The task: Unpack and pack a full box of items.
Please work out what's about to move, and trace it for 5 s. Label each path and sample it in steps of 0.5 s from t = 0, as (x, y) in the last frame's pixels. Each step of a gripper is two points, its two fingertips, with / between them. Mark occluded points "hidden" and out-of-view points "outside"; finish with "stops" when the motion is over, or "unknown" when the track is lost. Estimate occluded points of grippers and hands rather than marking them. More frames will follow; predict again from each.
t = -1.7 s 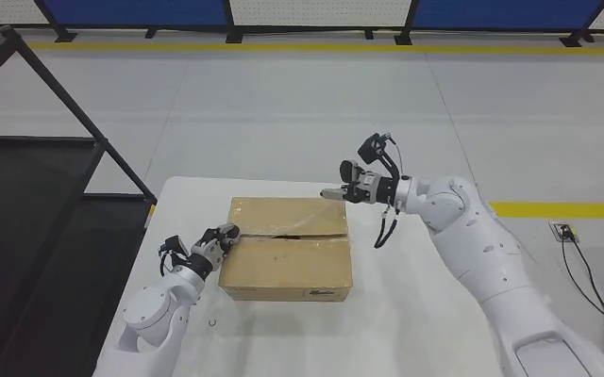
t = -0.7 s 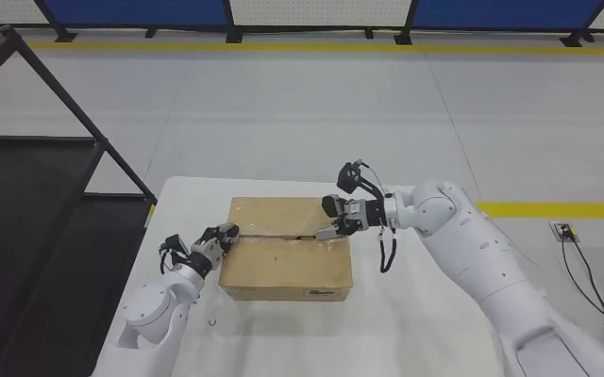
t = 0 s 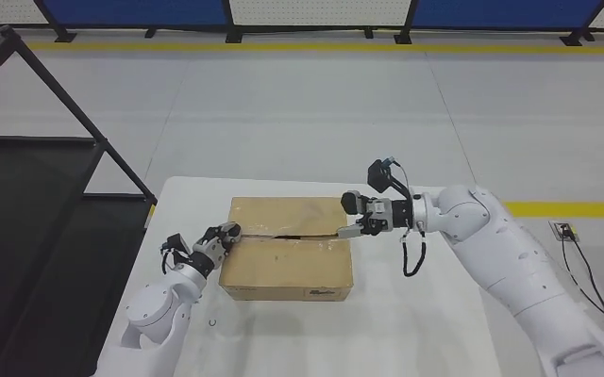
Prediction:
robot's left gripper: (234, 223)/(234, 222) (226, 216)/(225, 216) (240, 213)/(240, 212) (278, 209)/(279, 209) (305, 217)/(305, 217) (315, 226)/(315, 226) (243, 192)/(243, 192) (208, 198)/(207, 198) (223, 207)/(223, 207) stops
robot's right gripper: (338, 238)/(343, 202) (334, 215)/(345, 180) (354, 220)/(359, 180) (383, 243)/(386, 199) (391, 251)/(394, 205) (393, 264)/(394, 213) (376, 255)/(378, 207) (359, 247)/(366, 203) (318, 243)/(338, 196) (309, 234)/(334, 190) (315, 213)/(317, 209)

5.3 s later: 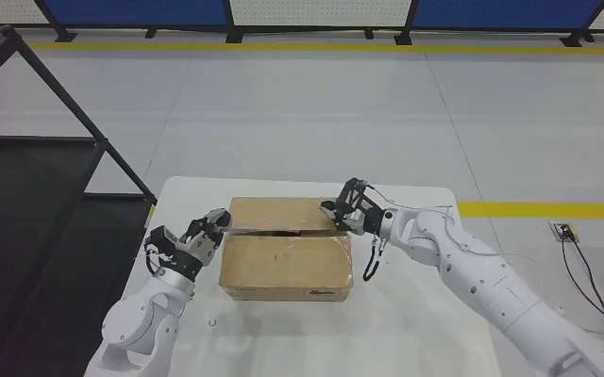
robot's left gripper: (224, 209)/(224, 209) (237, 211)/(237, 210) (243, 211)/(243, 211) (245, 213)/(245, 212) (246, 213)/(246, 212) (246, 213)/(246, 213) (246, 212)/(246, 212) (248, 216)/(248, 215) (247, 215)/(247, 215) (249, 212)/(248, 212) (249, 210)/(249, 209)
robot's right gripper: (319, 209)/(319, 208) (332, 219)/(332, 219) (335, 225)/(335, 224) (346, 225)/(346, 224) (349, 241)/(357, 214) (362, 246)/(379, 198) (359, 235)/(374, 192) (327, 229)/(341, 187) (308, 253)/(316, 211) (328, 263)/(331, 216) (342, 248)/(346, 199)

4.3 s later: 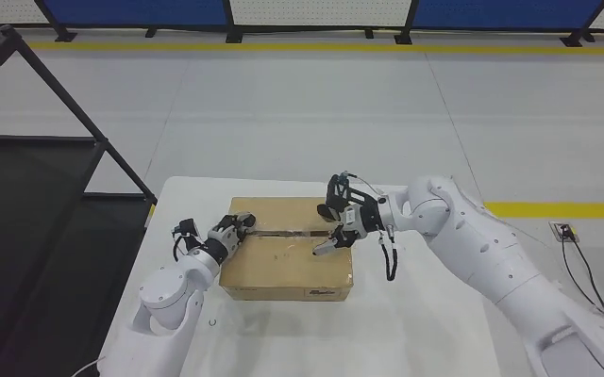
robot's right gripper: (316, 257)/(321, 211) (341, 261)/(343, 212) (336, 238)/(345, 194) (321, 221)/(324, 209) (328, 212)/(328, 212) (334, 217)/(334, 216) (339, 233)/(341, 217) (351, 243)/(360, 187) (318, 249)/(324, 194) (317, 255)/(321, 205) (331, 268)/(332, 213)

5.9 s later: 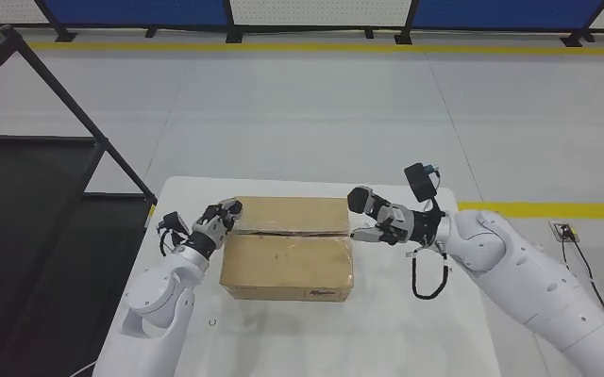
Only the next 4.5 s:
robot's left gripper: (235, 200)/(235, 199) (231, 198)/(231, 197) (217, 191)/(217, 190) (212, 190)/(212, 190) (187, 190)/(187, 190) (132, 204)/(132, 204) (115, 225)/(115, 224) (138, 230)/(137, 230) (202, 222)/(201, 221) (215, 224)/(215, 224)
robot's right gripper: (354, 240)/(350, 196) (326, 234)/(336, 207) (321, 224)/(336, 228) (306, 229)/(321, 233) (281, 233)/(300, 236) (253, 232)/(275, 236) (225, 231)/(253, 235) (214, 228)/(244, 234) (222, 233)/(247, 236) (239, 230)/(257, 229)

